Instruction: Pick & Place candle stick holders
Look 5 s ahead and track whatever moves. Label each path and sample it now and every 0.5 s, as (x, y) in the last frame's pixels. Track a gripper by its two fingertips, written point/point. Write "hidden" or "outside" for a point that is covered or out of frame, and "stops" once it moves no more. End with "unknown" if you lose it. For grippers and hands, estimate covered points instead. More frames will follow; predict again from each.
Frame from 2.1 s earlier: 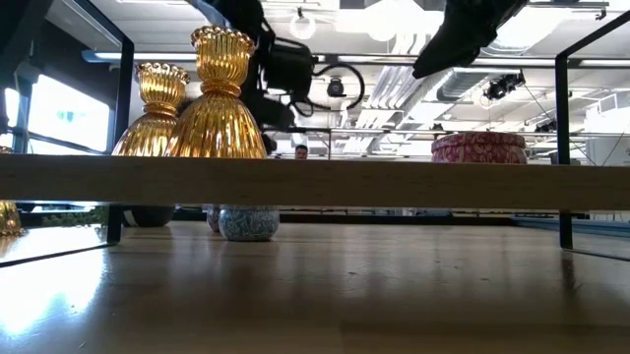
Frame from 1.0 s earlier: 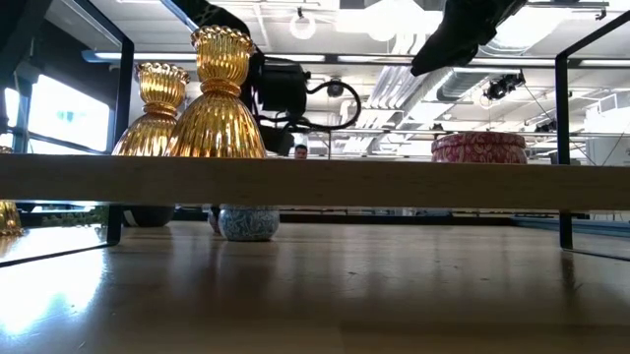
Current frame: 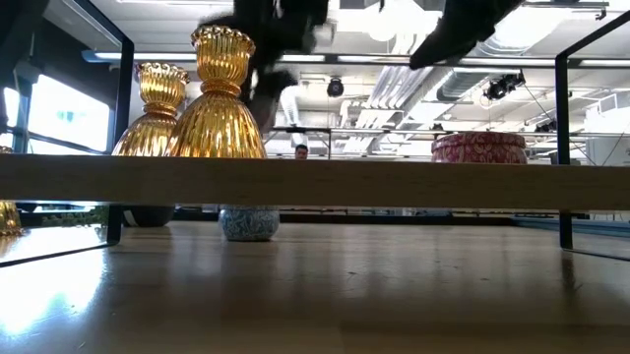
brown patterned ceramic pot: (254, 110) (312, 53) (349, 52) (365, 66) (372, 104) (371, 126) (386, 147) stops
robot's left gripper: (270, 107)/(250, 94) (338, 12)/outside (377, 25)/outside (413, 52)/(369, 12) (422, 75)/(381, 38) (415, 108)/(371, 80) (420, 115)/(371, 85) (394, 25)/outside outside outside outside
robot's right gripper: (413, 61)/(411, 66) outside outside outside outside outside outside outside outside outside outside

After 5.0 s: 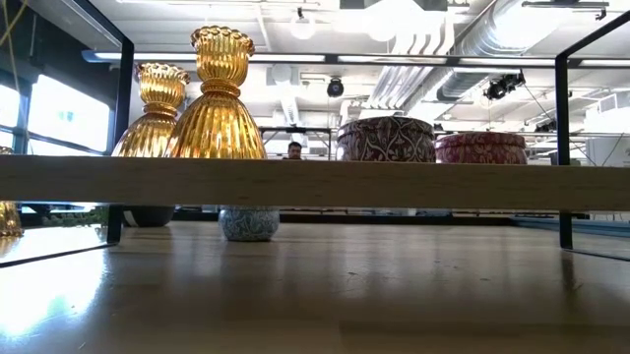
gold ribbed candlestick holder: (2, 193) (2, 193) (2, 193) (2, 193) (2, 193) (1, 193) (8, 193) (38, 192) (44, 193) stops
robot's left gripper: outside (6, 78)/outside (17, 120)/outside (3, 129)/outside (6, 130)/outside outside outside (23, 106)/(15, 101) (50, 107)/(42, 100) (76, 111)/(59, 93) (81, 126)/(62, 122)

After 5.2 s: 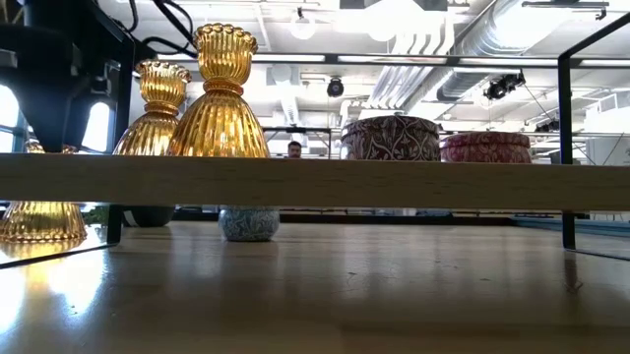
gold ribbed candlestick holder: (44, 193) (47, 192) (50, 190) (49, 182) (64, 126) (125, 2) hidden hidden (71, 20) (71, 39) (72, 71)
robot's left gripper: (84, 128)/(66, 126) (66, 151)/(43, 156) (72, 166)/(44, 169) (77, 168)/(67, 169) (75, 117)/(65, 113) outside outside outside outside outside (176, 32)/outside

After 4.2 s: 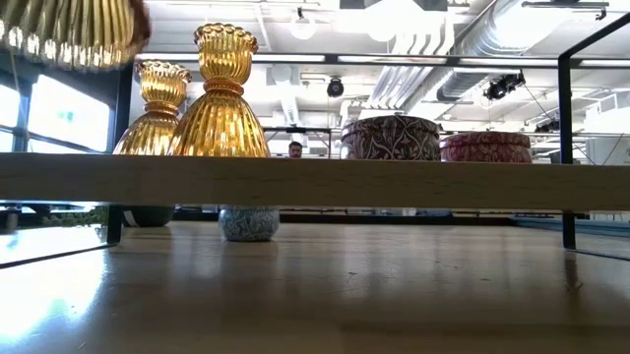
gold ribbed candlestick holder: (71, 20) (71, 52) (72, 84) stops
robot's left gripper: outside (169, 19)/outside (175, 32)/outside (199, 7)/outside outside (277, 8)/outside (269, 110)/(276, 86) (269, 148)/(244, 136) (276, 169)/(250, 156) (272, 193)/(248, 187) (275, 210)/(259, 201)

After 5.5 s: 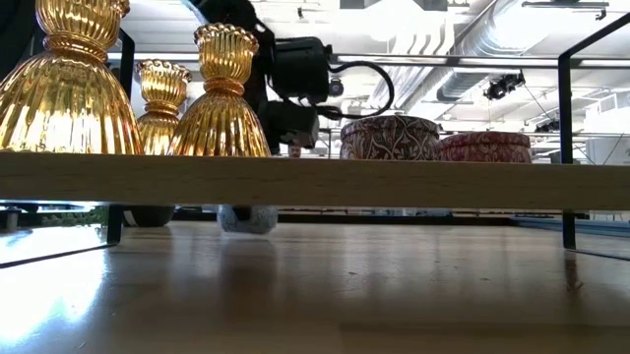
brown patterned ceramic pot: (390, 146) (390, 146) (390, 146) (384, 149) (378, 153) (372, 156) stops
blue patterned ceramic pot: (247, 213) (274, 100) hidden hidden hidden (447, 122) (450, 125) stops
robot's left gripper: (271, 206)/(256, 193) (291, 104)/(272, 75) outside outside (483, 64)/outside (491, 127)/(476, 81) (485, 101)/(465, 53) outside outside outside outside

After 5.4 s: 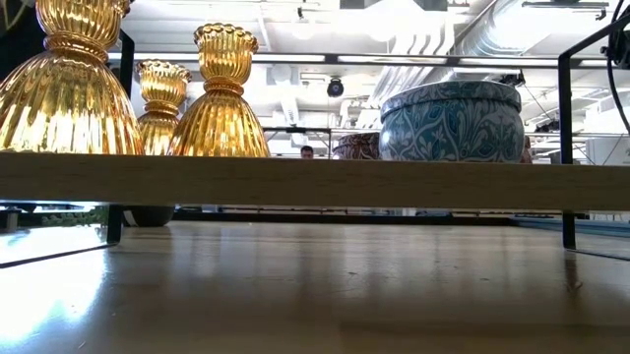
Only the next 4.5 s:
robot's left gripper: outside outside outside outside (155, 28)/(155, 28) (161, 65)/(161, 65) (164, 84)/(164, 84) (167, 117)/(167, 117) (173, 113)/(173, 113) (178, 109)/(178, 109)
robot's right gripper: outside outside outside outside outside/(552, 0) (542, 44)/(533, 52) (524, 81)/(519, 84) (532, 91)/(524, 92) (512, 95)/(506, 96) (488, 105)/(485, 106)

